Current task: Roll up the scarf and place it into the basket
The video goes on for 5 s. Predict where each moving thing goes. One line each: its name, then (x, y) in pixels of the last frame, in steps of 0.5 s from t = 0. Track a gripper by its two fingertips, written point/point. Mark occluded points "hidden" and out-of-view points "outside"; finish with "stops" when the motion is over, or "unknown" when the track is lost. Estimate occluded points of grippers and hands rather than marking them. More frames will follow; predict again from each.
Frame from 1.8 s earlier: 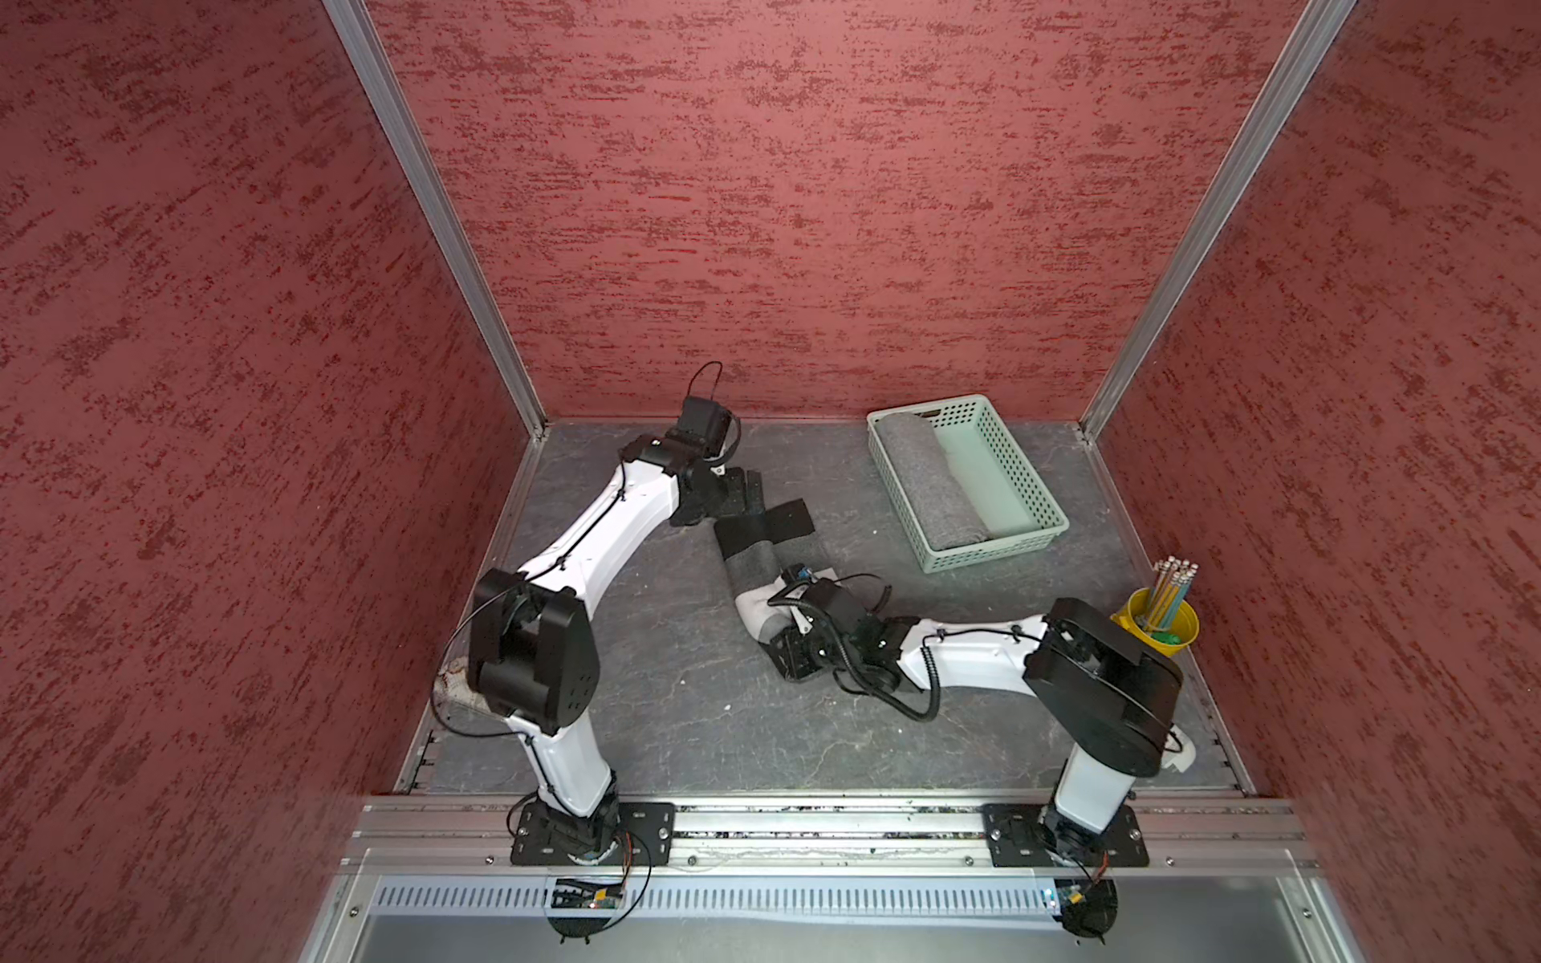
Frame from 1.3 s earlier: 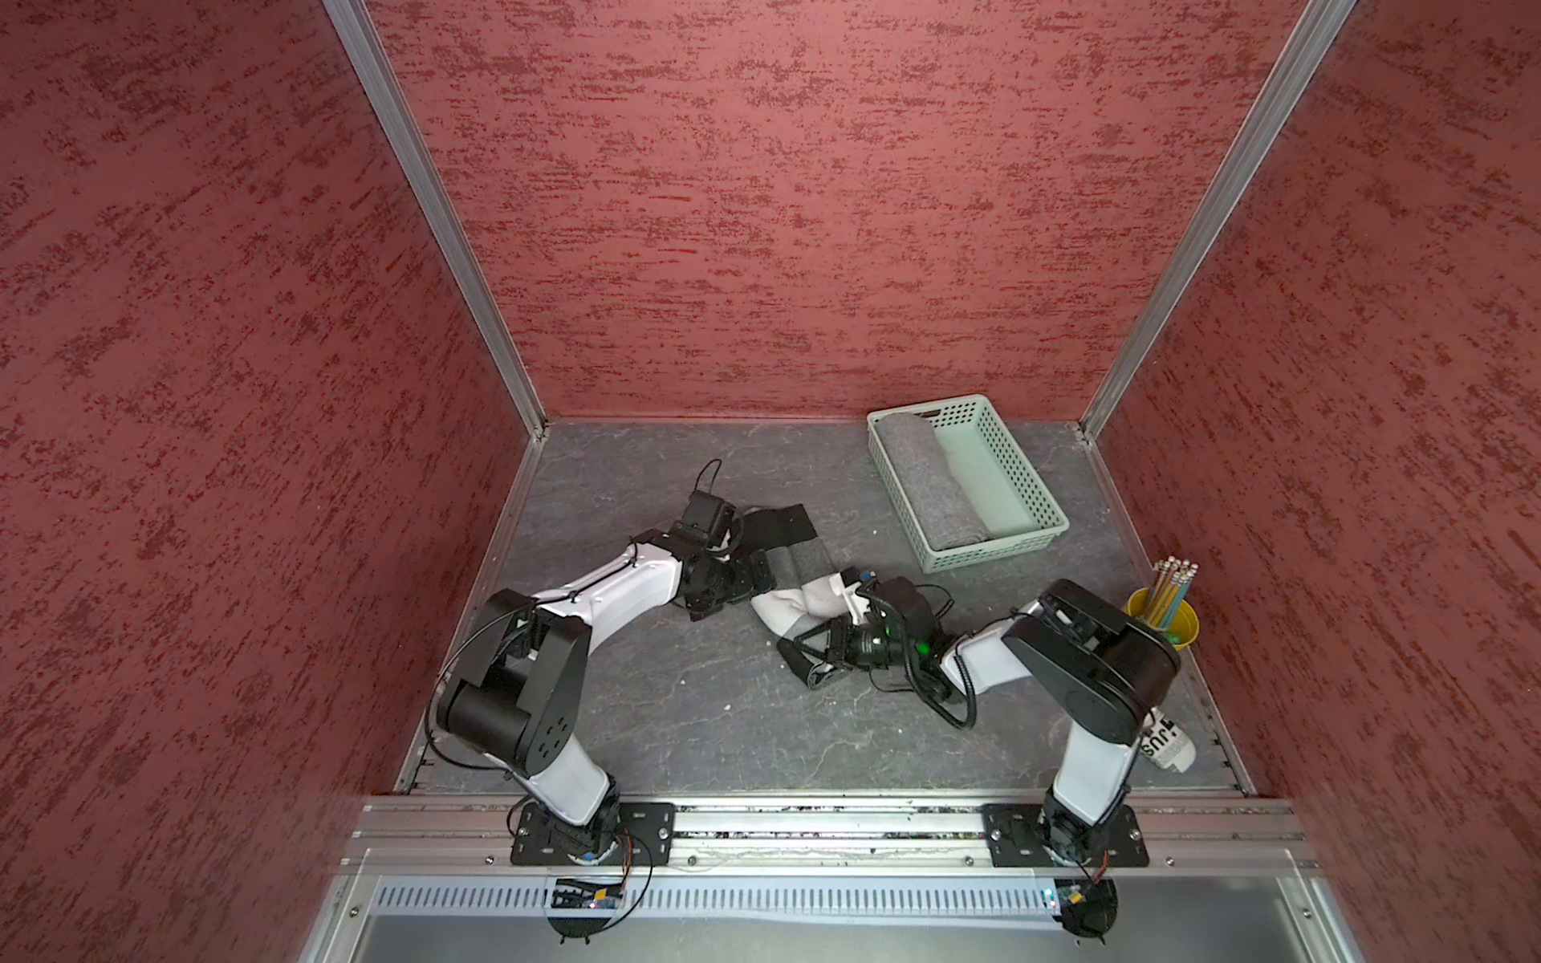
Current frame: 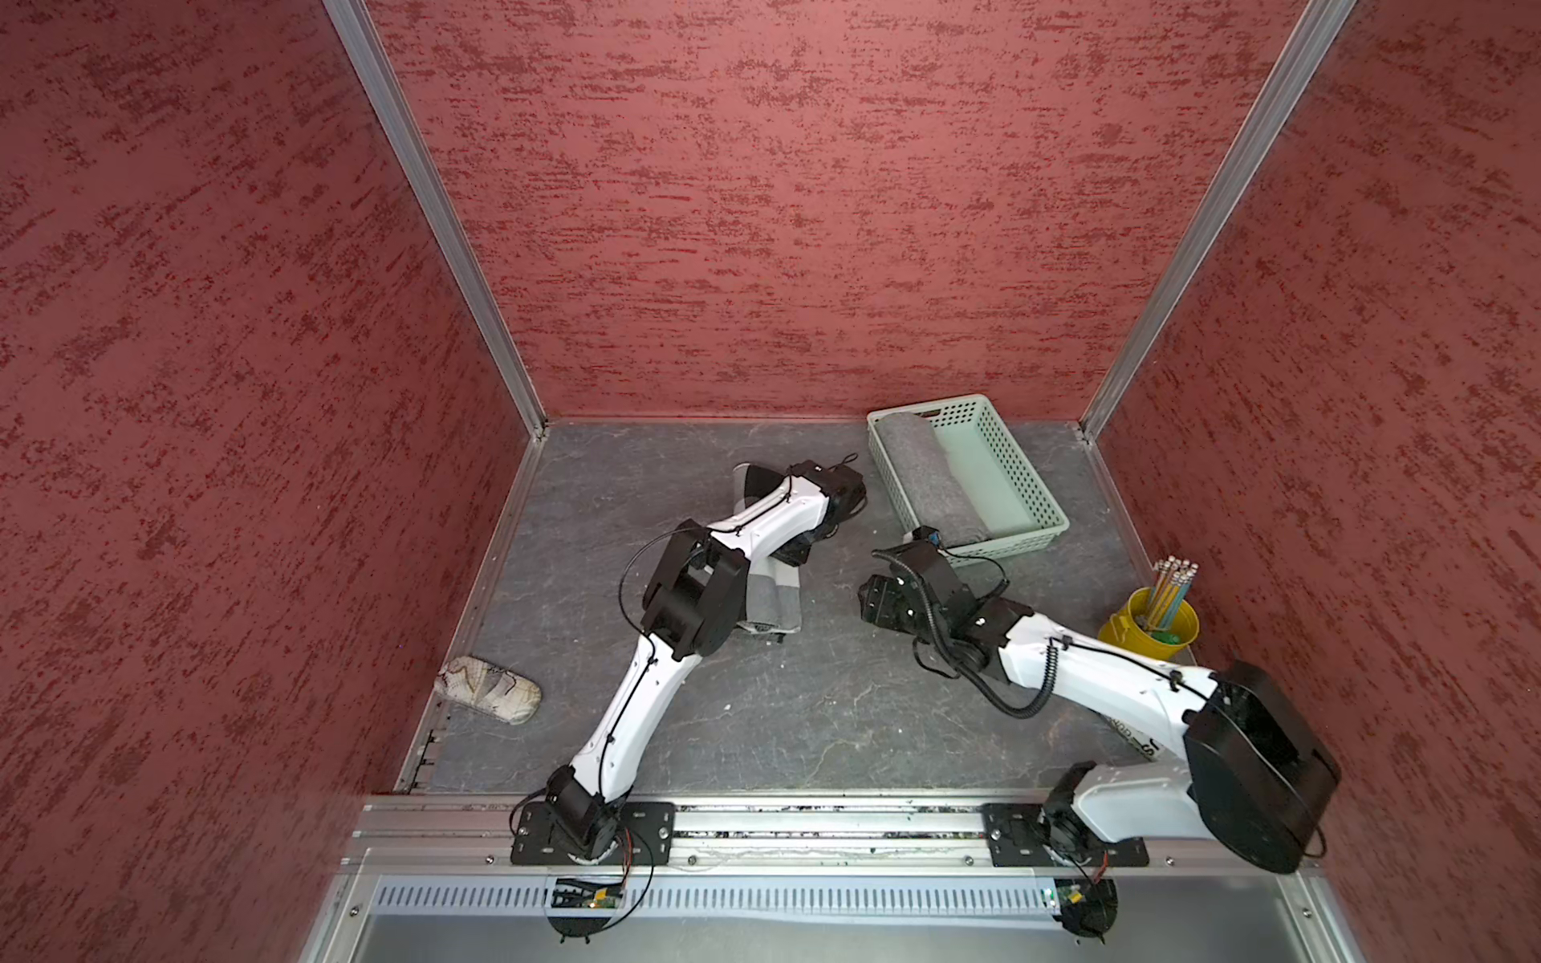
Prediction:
black, grey and white checked scarf: (766, 559) (766, 559) (766, 559) (766, 559) (773, 593) (784, 601) (792, 599) (787, 599) (769, 600) (793, 554) (904, 468)
robot's left gripper: (744, 538)/(771, 552) (744, 544)/(799, 551) (681, 537)/(735, 518) (636, 581)/(684, 548) (657, 567)/(702, 536) (720, 575)/(755, 558) (732, 570)/(767, 555) (734, 572)/(768, 557) (706, 571)/(740, 551) (647, 546)/(689, 512) (646, 554)/(687, 519)
robot's right gripper: (860, 592)/(897, 601) (858, 580)/(897, 586) (771, 545)/(815, 544) (739, 543)/(780, 538) (756, 588)/(762, 587) (764, 595)/(778, 597) (777, 583)/(817, 583) (771, 594)/(803, 594) (760, 599)/(765, 600) (779, 557)/(783, 559) (889, 425)/(895, 425)

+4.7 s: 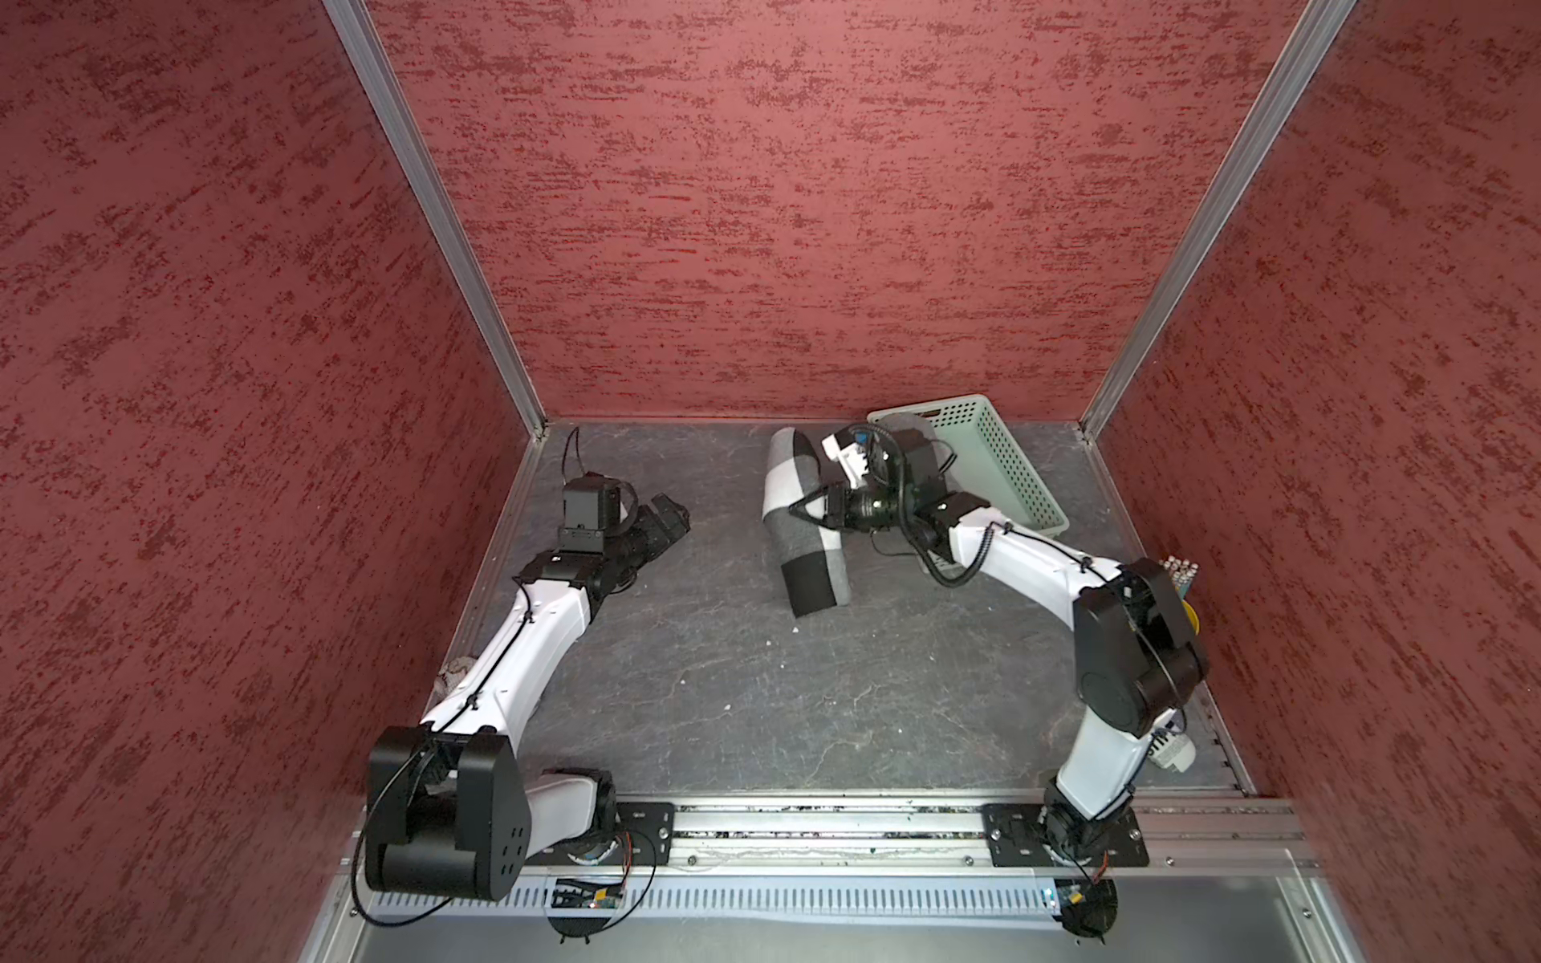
black, grey and white checked scarf: (804, 522) (970, 431) (998, 447) (982, 467) stops
robot's left gripper: (644, 548)/(686, 513) (646, 555)/(687, 520) (638, 568)/(680, 532) (637, 574)/(679, 538) (640, 577)/(683, 541) (641, 578)/(684, 542) (635, 575)/(678, 539) (613, 571)/(657, 534) (595, 572)/(650, 550) (589, 568)/(648, 564) (604, 540)/(660, 540)
robot's right gripper: (794, 506)/(799, 507) (959, 414)/(967, 415) (997, 427)/(1006, 426) (965, 456)/(972, 455) (977, 484)/(999, 486) (1007, 461)/(1040, 466) (992, 521)/(999, 522) (1016, 509)/(1043, 515) (1028, 532)/(1086, 554) (1025, 563)/(1084, 580) (1013, 545)/(1071, 557)

